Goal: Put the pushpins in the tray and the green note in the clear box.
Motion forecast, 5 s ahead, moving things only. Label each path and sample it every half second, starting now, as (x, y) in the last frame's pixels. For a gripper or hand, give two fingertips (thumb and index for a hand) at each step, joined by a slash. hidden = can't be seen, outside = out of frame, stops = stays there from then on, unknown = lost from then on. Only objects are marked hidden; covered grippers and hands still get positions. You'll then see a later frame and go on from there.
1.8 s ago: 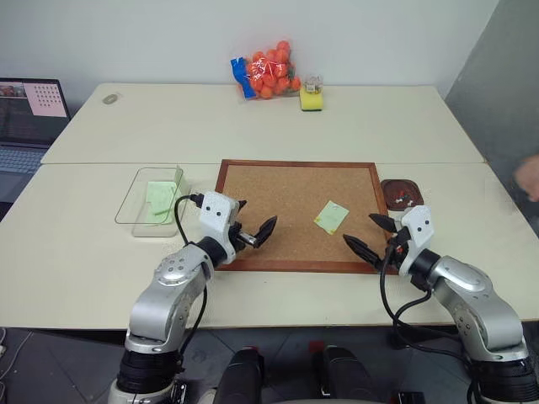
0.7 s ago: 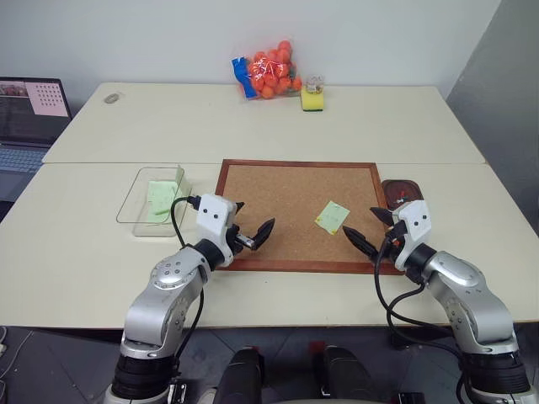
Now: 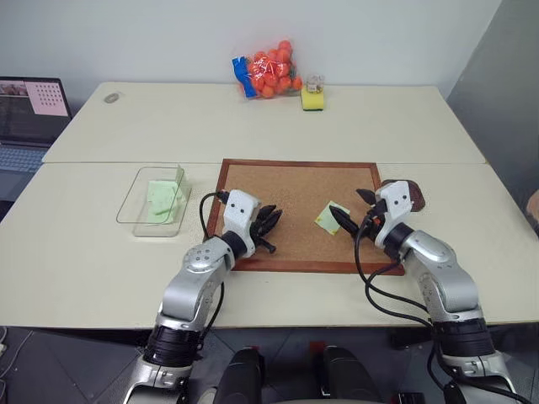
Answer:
green pushpin: (334, 205) (334, 205) (334, 205) (334, 205) (334, 199) hidden hidden hidden hidden (409, 189) (409, 189)
left gripper: (276, 205)/(282, 210) (285, 215)/(286, 218) stops
right gripper: (329, 206)/(356, 190) (318, 202)/(344, 187) (322, 206)/(340, 196) (330, 205)/(334, 202) (331, 198)/(334, 195) (365, 180)/(368, 178) (392, 177)/(394, 175) (393, 183)/(409, 176) (364, 199)/(386, 183) (330, 220)/(349, 200) (320, 233)/(335, 214)
human hand: (529, 208)/(537, 231) (520, 211)/(536, 242) (519, 212)/(535, 242) (518, 214)/(535, 243) (515, 219)/(534, 245) (511, 209)/(491, 217) outside outside outside outside outside

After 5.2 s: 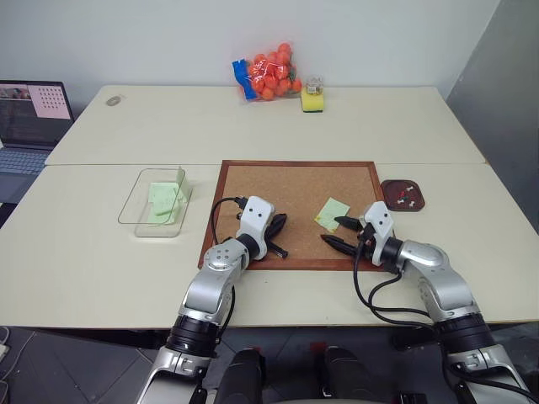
yellow pushpin: (332, 231) (332, 231) (332, 229) (341, 212) (362, 197) (389, 189) hidden hidden (396, 194) stops
right gripper: (321, 236)/(334, 219) (328, 230)/(330, 226) (330, 229)/(331, 226) (340, 211)/(341, 208) (362, 197)/(364, 193) (388, 190)/(391, 187) (370, 194)/(386, 183) (339, 203)/(360, 184) (308, 224)/(328, 201) (306, 226)/(320, 208) (311, 219)/(316, 212)

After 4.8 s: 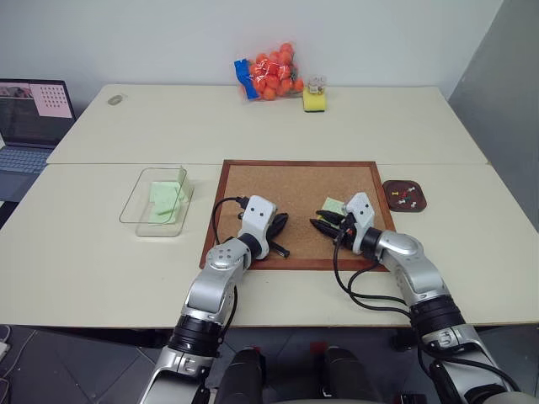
green paper note: (333, 213) (332, 212) (338, 205) (339, 208) (339, 212) (340, 216) (338, 220) (335, 222) (333, 223) (326, 239) (326, 218)
yellow pushpin: (320, 219) hidden hidden hidden hidden hidden hidden (323, 238) (317, 235) (316, 234) (328, 201)
left gripper: (286, 213)/(288, 215) (286, 213)/(288, 215) (286, 213)/(288, 215) (288, 212)/(290, 215) (291, 211)/(292, 214) (306, 205)/(308, 207) (316, 206)/(318, 208) (326, 209)/(328, 211) (330, 211)/(331, 213) (328, 211)/(330, 213) (297, 195)/(299, 197)
right gripper: (310, 221)/(316, 212) (313, 216)/(316, 212) (320, 200)/(322, 197) (321, 206)/(323, 203) (323, 212)/(324, 209) (324, 222)/(325, 218) (323, 233)/(324, 229) (321, 240)/(321, 236) (315, 237)/(315, 233) (314, 236)/(314, 231) (326, 202)/(327, 198)

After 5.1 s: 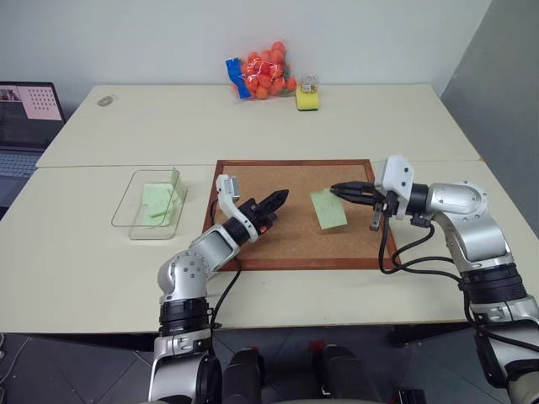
green paper note: (328, 209) (332, 194) (325, 196) (324, 201) (325, 200) (320, 195) (315, 194) (319, 197) (323, 195) (320, 198) (318, 196)
left gripper: (287, 189)/(289, 192) (308, 196)/(310, 199) (318, 200)/(319, 203) (325, 196)/(327, 198) (323, 198)/(323, 199) (315, 190)/(316, 192) (312, 187)/(314, 189) (321, 191)/(322, 193) (326, 195)/(328, 196) (323, 192)/(325, 193) (320, 191)/(321, 192)
right gripper: (330, 191)/(331, 187) (339, 173)/(339, 170) (333, 173)/(334, 169) (331, 176)/(333, 173) (331, 175)/(333, 172) (330, 176)/(332, 173) (325, 179)/(326, 176) (322, 180)/(324, 177) (322, 172)/(324, 169) stops

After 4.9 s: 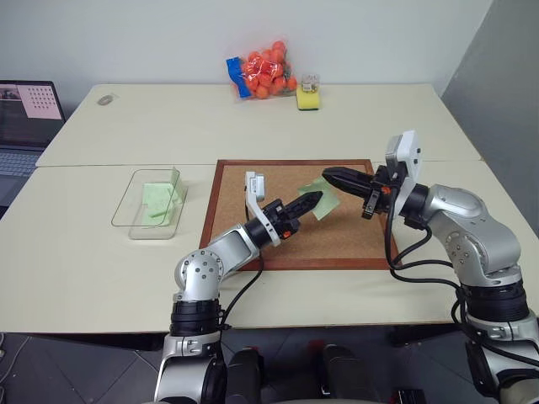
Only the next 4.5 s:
green paper note: (319, 197) (314, 194) (308, 190) (303, 188) (302, 188) (281, 178) (214, 159) (155, 161) (151, 189) (157, 197)
left gripper: (322, 191)/(323, 193) (315, 189)/(316, 191) (308, 186)/(309, 188) (303, 183)/(304, 185) (302, 184)/(304, 186) (280, 174)/(282, 176) (212, 158)/(215, 159) (152, 160)/(155, 160) (128, 180)/(151, 175) (120, 181)/(179, 167)
right gripper: (322, 174)/(323, 171) (333, 172)/(334, 169) (363, 174)/(365, 171) (398, 181)/(400, 178) (393, 180)/(408, 175) (358, 180)/(388, 163) (307, 196)/(330, 163) (296, 199)/(319, 164) (291, 195)/(316, 159) (297, 198)/(323, 166)

